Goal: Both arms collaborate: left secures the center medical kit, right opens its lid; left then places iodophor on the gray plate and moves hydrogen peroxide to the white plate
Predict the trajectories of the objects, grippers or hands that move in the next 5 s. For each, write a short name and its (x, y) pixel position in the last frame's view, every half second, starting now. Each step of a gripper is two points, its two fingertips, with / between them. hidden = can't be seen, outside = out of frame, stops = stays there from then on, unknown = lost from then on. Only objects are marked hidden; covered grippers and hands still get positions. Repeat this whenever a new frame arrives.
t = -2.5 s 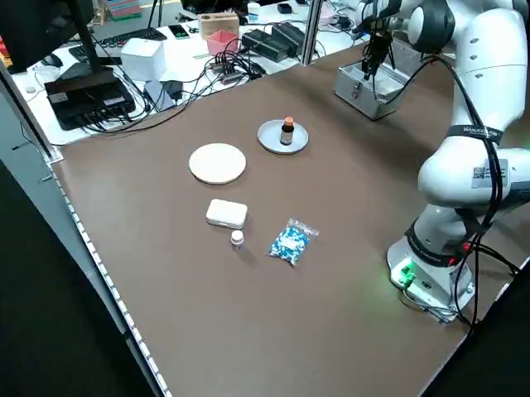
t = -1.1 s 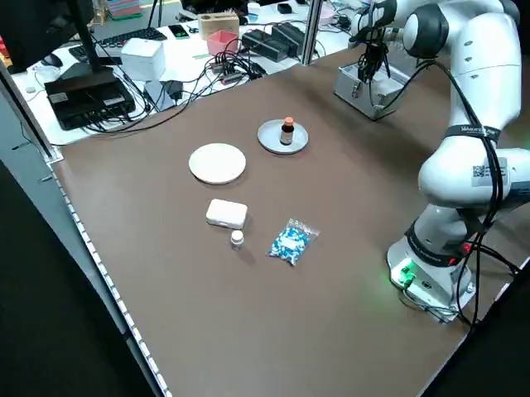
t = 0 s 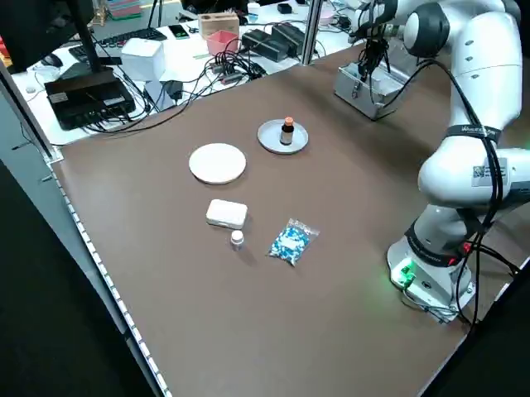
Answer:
white hydrogen peroxide bottle: hidden hidden (353, 42) (338, 44) (321, 45) (312, 46) hidden hidden hidden hidden hidden
black robot gripper: (361, 79)/(369, 79) (360, 63)/(368, 66) (358, 47)/(366, 53) (343, 43)/(353, 49) (326, 40)/(337, 46) (299, 44)/(311, 50) (265, 55)/(278, 62) (248, 71)/(261, 77) (231, 86)/(243, 92) (218, 103)/(230, 110) (214, 124)/(225, 132)

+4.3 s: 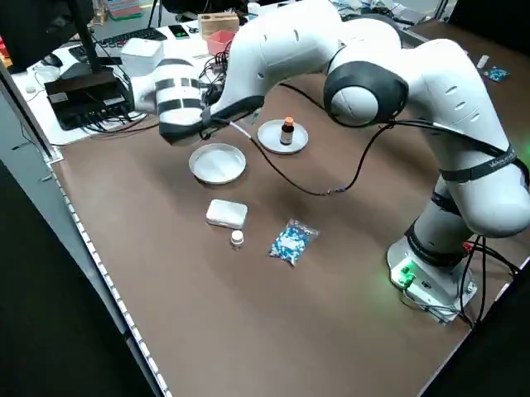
black robot gripper: (219, 96)/(232, 103) (215, 117)/(227, 125) (213, 132)/(225, 141) (212, 145)/(224, 153) (211, 151)/(225, 160) (209, 153)/(227, 163) (209, 139)/(226, 149) (232, 112)/(248, 120) (263, 84)/(277, 89) (284, 65)/(296, 74) (296, 48)/(307, 50)

